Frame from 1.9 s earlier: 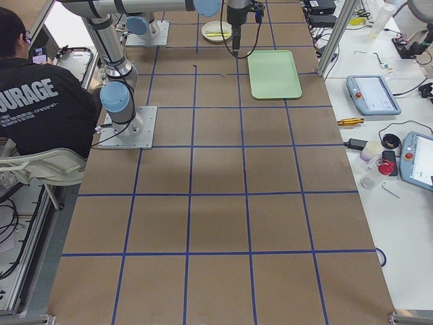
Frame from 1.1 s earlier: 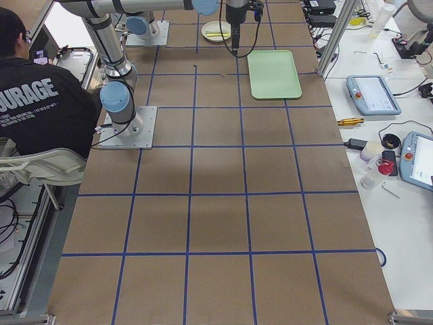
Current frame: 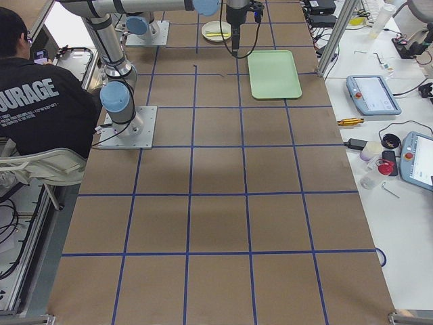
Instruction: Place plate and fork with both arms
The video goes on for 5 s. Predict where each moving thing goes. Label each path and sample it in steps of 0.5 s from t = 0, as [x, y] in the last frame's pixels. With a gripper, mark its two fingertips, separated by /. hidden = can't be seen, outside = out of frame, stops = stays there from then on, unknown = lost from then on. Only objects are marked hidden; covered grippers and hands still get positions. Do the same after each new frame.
white round plate: [216, 31] [216, 31] [216, 31] [216, 31] [216, 31] [217, 31] [228, 30] [239, 29] [251, 40] [265, 58] [276, 72]
yellow plastic fork: [217, 35] [217, 35] [217, 35] [217, 35] [217, 35] [218, 34] [229, 34] [240, 33] [252, 44] [266, 62] [277, 77]
pale green spoon: [214, 31] [214, 31] [214, 31] [214, 31] [214, 31] [215, 31] [226, 30] [236, 29] [249, 40] [262, 58] [273, 72]
robot's left gripper: outside outside outside outside [219, 10]/[219, 17] [215, 21]/[215, 26] [217, 25]/[217, 25] [230, 20]/[230, 20] [258, 39]/[258, 39] [273, 59]/[273, 60] [271, 60]/[272, 62]

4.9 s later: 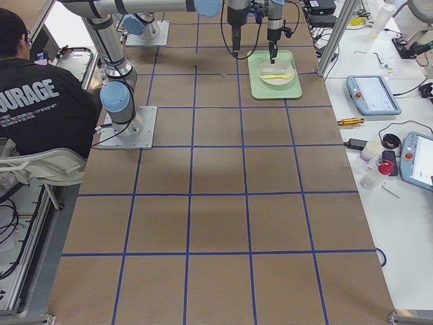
robot's left gripper: [271, 63]/[272, 64] [265, 33]/[268, 39] outside/[247, 4] outside/[226, 1] stops
robot's right gripper: [235, 44]/[235, 57] [235, 44]/[235, 57] [235, 44]/[235, 56] [237, 44]/[237, 57] [259, 45]/[262, 57] [272, 61]/[275, 71] [271, 72]/[274, 81] [272, 74]/[274, 82] [271, 78]/[272, 83] [273, 77]/[273, 79] [278, 74]/[278, 75]

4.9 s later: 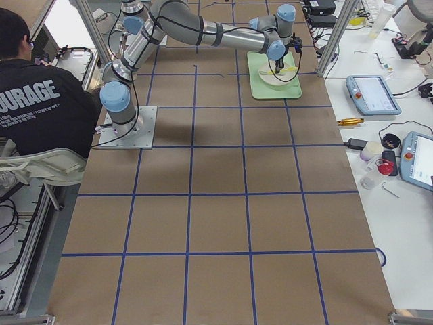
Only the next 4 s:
yellow plastic fork: [282, 70] [279, 81] [276, 91] stops
robot's right gripper: [277, 73]/[277, 74] [276, 90]/[277, 91] [273, 96]/[273, 97] [271, 93]/[271, 95] [270, 76]/[272, 85] [255, 53]/[256, 64] [231, 41]/[232, 53] [226, 39]/[227, 51] [227, 38]/[227, 51]

